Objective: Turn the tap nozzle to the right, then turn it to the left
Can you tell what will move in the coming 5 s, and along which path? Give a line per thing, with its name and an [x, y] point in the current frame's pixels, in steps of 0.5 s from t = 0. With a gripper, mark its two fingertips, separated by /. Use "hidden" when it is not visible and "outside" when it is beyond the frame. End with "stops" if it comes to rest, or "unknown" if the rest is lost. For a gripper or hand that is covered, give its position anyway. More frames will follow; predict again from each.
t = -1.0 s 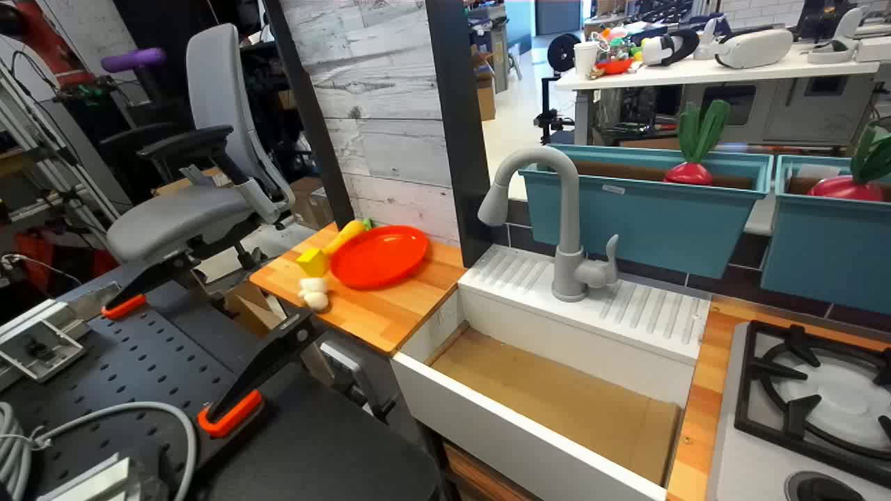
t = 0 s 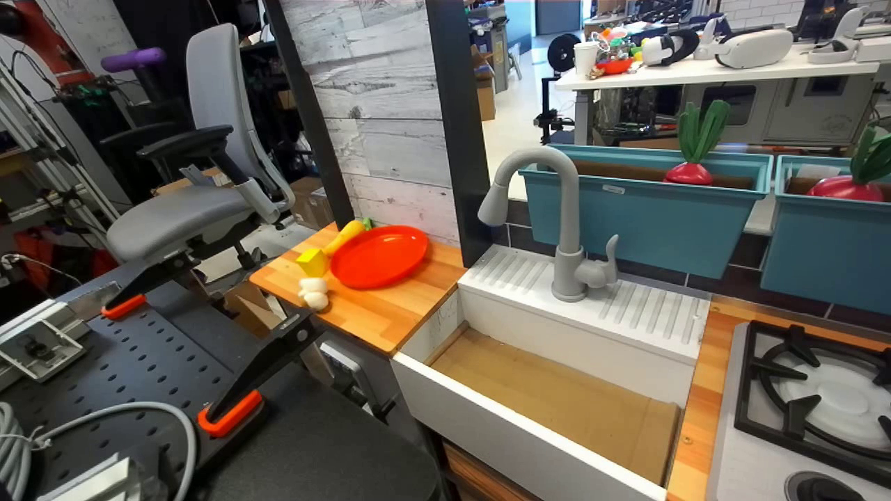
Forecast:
gripper: outside [413, 29]/[360, 27] [490, 124]/[445, 102] [536, 164]/[499, 133] [529, 185]/[499, 154] [519, 193]/[502, 172] [515, 194]/[509, 185] [523, 200]/[513, 192] [538, 205]/[523, 198] [550, 206]/[525, 199] [606, 183]/[528, 176]

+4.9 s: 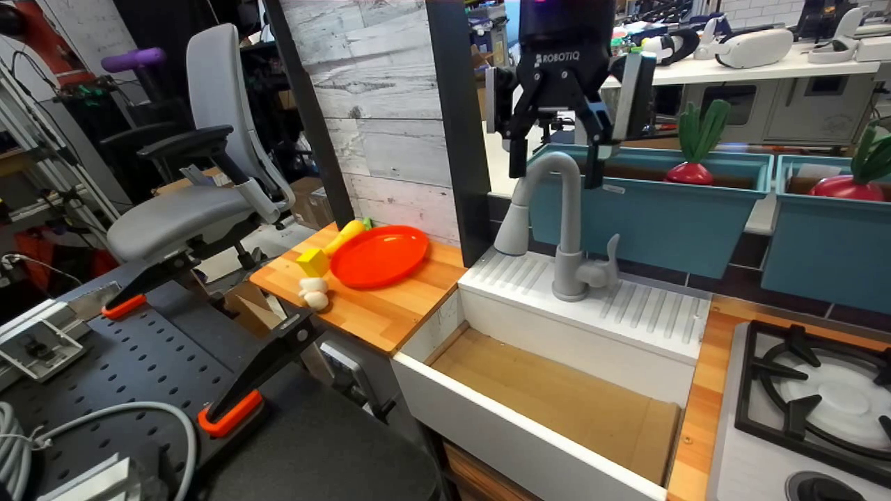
gripper: [592, 188]/[523, 180] [659, 141]/[547, 145] [615, 48]/[492, 62] [530, 100]/[453, 75] [531, 184]/[469, 153] [532, 213]/[483, 183] [534, 202]/[515, 191] [524, 196]/[511, 188] [514, 186]/[504, 176] stops

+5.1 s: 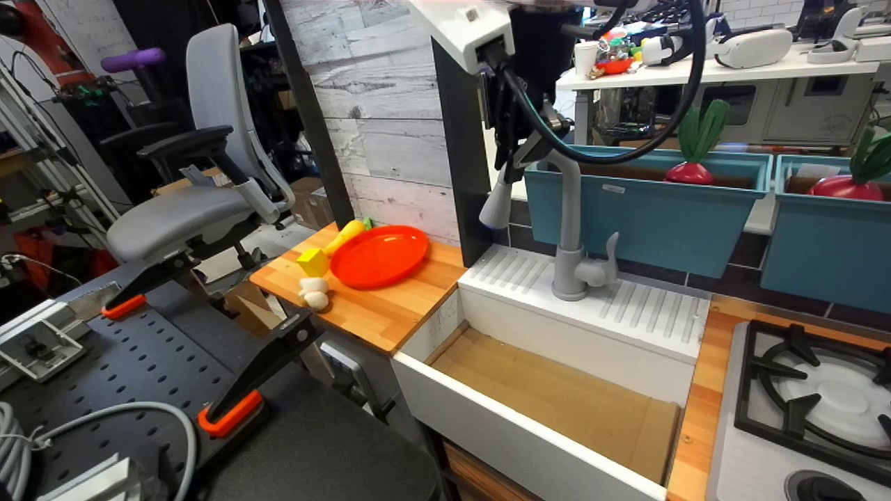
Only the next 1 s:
gripper: [512, 182]/[503, 172] [520, 182]/[495, 154] [524, 175]/[489, 138]

